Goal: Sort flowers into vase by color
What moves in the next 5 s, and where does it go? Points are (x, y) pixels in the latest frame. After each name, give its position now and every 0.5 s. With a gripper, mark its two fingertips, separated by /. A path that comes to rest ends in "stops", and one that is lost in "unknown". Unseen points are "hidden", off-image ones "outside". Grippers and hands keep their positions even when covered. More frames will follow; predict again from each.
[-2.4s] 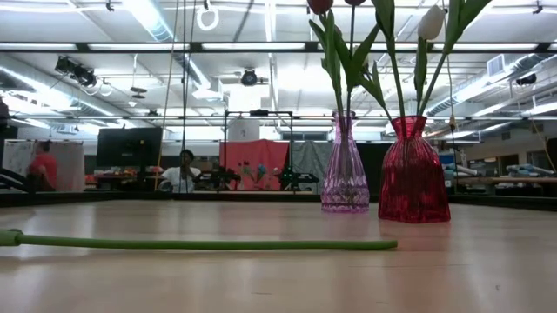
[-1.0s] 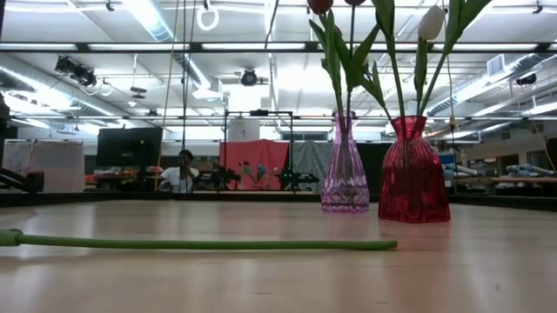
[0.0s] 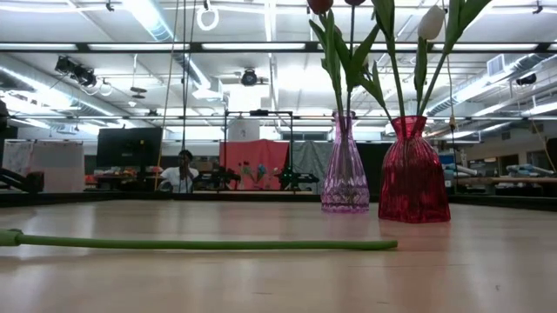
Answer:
white tulip with green stem: (174, 243) (174, 243) (174, 243) (174, 243) (174, 243) (174, 243) (174, 243) (174, 243) (174, 243) (174, 243) (116, 59)
pink tulip with green stem: hidden hidden (413, 4) (407, 32) (403, 57) (405, 73) (403, 86) stops
robot's left gripper: outside (259, 50)/(257, 43) (239, 87)/(238, 78) (232, 99)/(231, 90) (232, 99)/(231, 90) (230, 96)/(228, 84) (191, 90)/(181, 72) (138, 98)/(118, 72) (35, 189)/outside (4, 247)/outside (129, 64)/(129, 64)
robot's right gripper: outside outside outside outside outside outside/(386, 17) outside outside outside outside outside

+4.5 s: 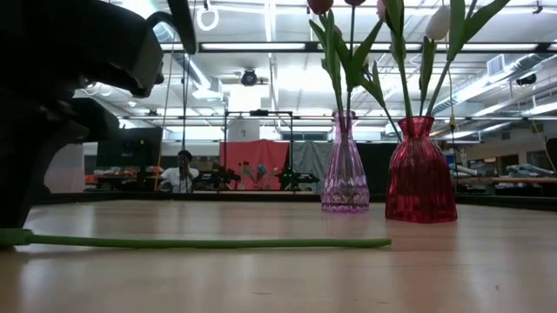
white tulip with green stem: (174, 243) (116, 59) (191, 4) hidden hidden hidden hidden hidden (406, 14) (407, 27) (407, 46)
robot's left gripper: (4, 247)/outside (129, 64)/(129, 64) outside outside outside outside outside outside outside (232, 15)/(233, 6) (224, 44)/(225, 37)
robot's right gripper: outside outside outside outside outside outside outside outside outside outside (397, 33)/(397, 33)

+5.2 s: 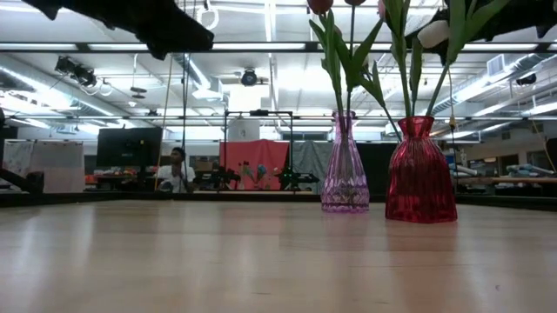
white tulip with green stem: (406, 54) (408, 77) (413, 97) (419, 100) (418, 101) (413, 101) stops
robot's left gripper: (213, 46)/(214, 38) (203, 76)/(203, 69) (196, 98)/(196, 91) (199, 83)/(199, 74) (198, 80)/(197, 71) (188, 66)/(186, 56) (174, 87)/(174, 80) (167, 92)/(167, 88) (159, 88)/(159, 85) (147, 77)/(143, 75) (105, 37)/(66, 26)
robot's right gripper: (397, 44)/(397, 44) (400, 73)/(400, 73) (404, 94)/(405, 97) (415, 83)/(415, 93) (444, 57)/(443, 70) outside/(481, 14) outside/(453, 16) outside/(452, 25) (439, 56)/(427, 75) (442, 70)/(429, 87) (444, 67)/(430, 87)

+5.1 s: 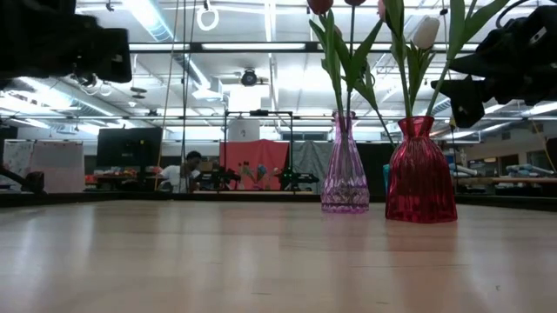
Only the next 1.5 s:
robot's left gripper: (123, 33)/(93, 21) (137, 34)/(113, 23) (119, 83)/(93, 79) (119, 49)/(95, 40)

